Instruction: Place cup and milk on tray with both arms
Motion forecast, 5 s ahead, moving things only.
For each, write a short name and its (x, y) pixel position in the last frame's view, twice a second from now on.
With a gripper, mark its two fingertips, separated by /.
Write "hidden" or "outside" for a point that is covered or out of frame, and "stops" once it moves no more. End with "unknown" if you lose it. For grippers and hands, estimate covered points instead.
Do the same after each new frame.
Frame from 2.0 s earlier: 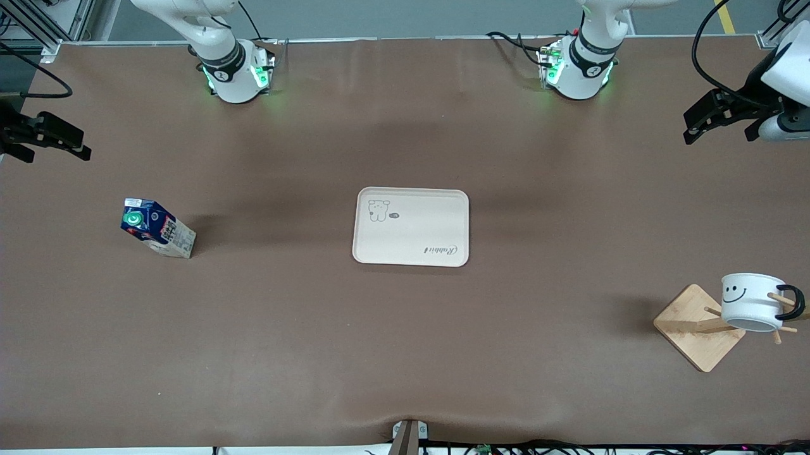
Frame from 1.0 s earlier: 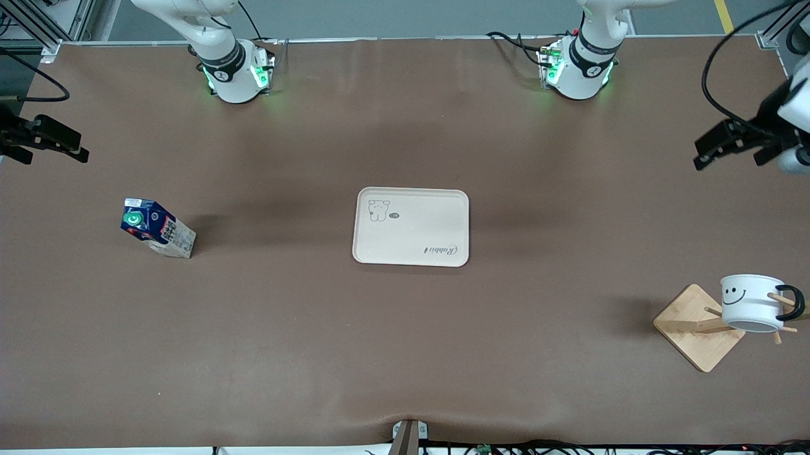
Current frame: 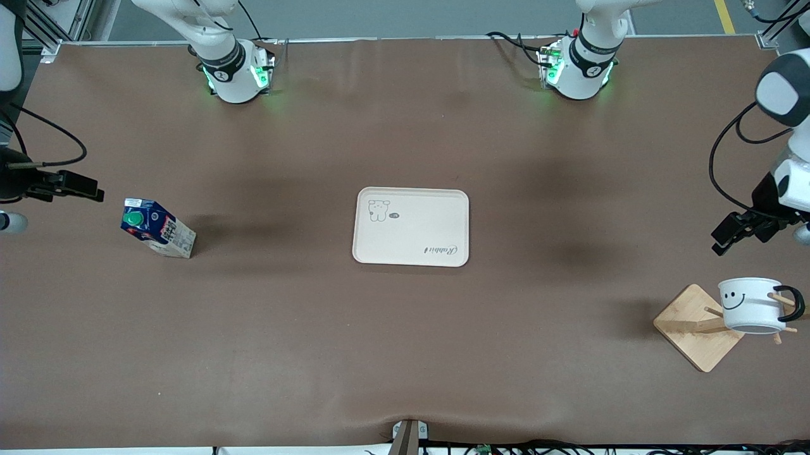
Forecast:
blue and white milk carton: (158, 227) (158, 227) (158, 227) (158, 227) (158, 227) (158, 227) (152, 225) (219, 215) (299, 213) (353, 214) (369, 216)
robot's left gripper: (719, 253)/(758, 240) (709, 261)/(745, 249) (708, 278)/(743, 266) (713, 293)/(748, 282) (707, 300)/(741, 290) (711, 300)/(734, 294) (714, 300)/(729, 296) (715, 300)/(723, 298) (714, 302)/(719, 301) (710, 301)/(715, 300) (704, 289)/(709, 289)
robot's right gripper: (53, 197)/(100, 197) (80, 215)/(123, 215) (95, 226)/(133, 226) (116, 220)/(151, 220) (130, 215)/(157, 215) (132, 215)/(154, 215) (124, 212)/(147, 211) (193, 201)/(218, 201) (281, 190)/(307, 190) (347, 204)/(371, 202) (357, 207)/(383, 203)

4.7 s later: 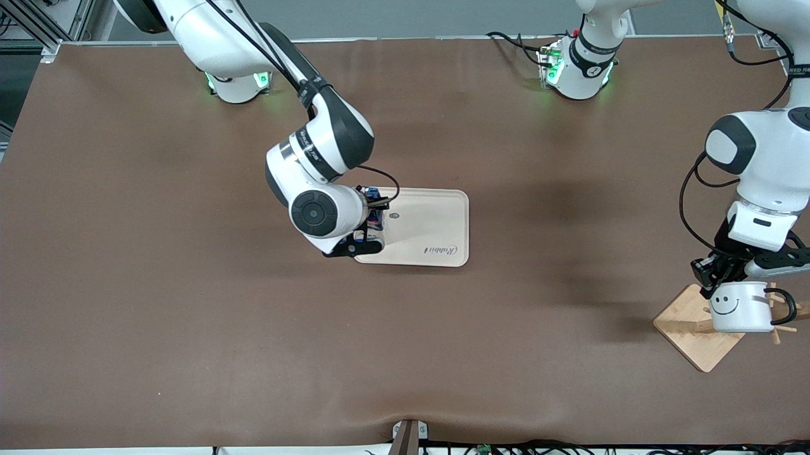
white smiley mug: (744, 307) (742, 302) (740, 296) (703, 284) (617, 261) (530, 239) (465, 218) (447, 206) stops
robot's left gripper: (706, 297)/(711, 296) (705, 282)/(710, 282) (710, 278)/(715, 277) (691, 273)/(696, 272) (614, 250)/(619, 249) (505, 228)/(509, 226) (446, 213)/(449, 211) (427, 200)/(430, 198) (427, 200)/(430, 198) (418, 205)/(438, 193) (439, 220)/(471, 200)
robot's right gripper: (354, 206)/(377, 203) (355, 212)/(390, 208) (354, 214)/(390, 210) (348, 210)/(386, 206) (336, 214)/(374, 210) (259, 231)/(300, 233) (129, 232)/(178, 241) (71, 200)/(120, 209) (57, 175)/(108, 180) (43, 155)/(96, 159) (11, 153)/(64, 159)

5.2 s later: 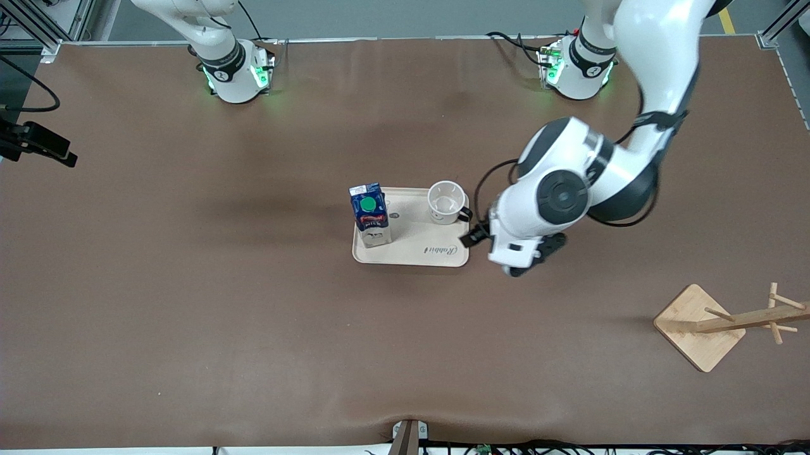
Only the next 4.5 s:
robot's left gripper: (467, 234)/(499, 212) (542, 253)/(579, 229) (620, 246)/(664, 227) (680, 192)/(737, 186) (690, 150)/(749, 146) (675, 139)/(729, 136) (672, 137)/(724, 132) (672, 135)/(725, 130) (676, 133)/(731, 131) (679, 133)/(734, 131)
robot's right gripper: (20, 156)/(72, 162) (11, 155)/(65, 160) (3, 153)/(59, 159) (3, 153)/(58, 159) outside/(53, 159) stops

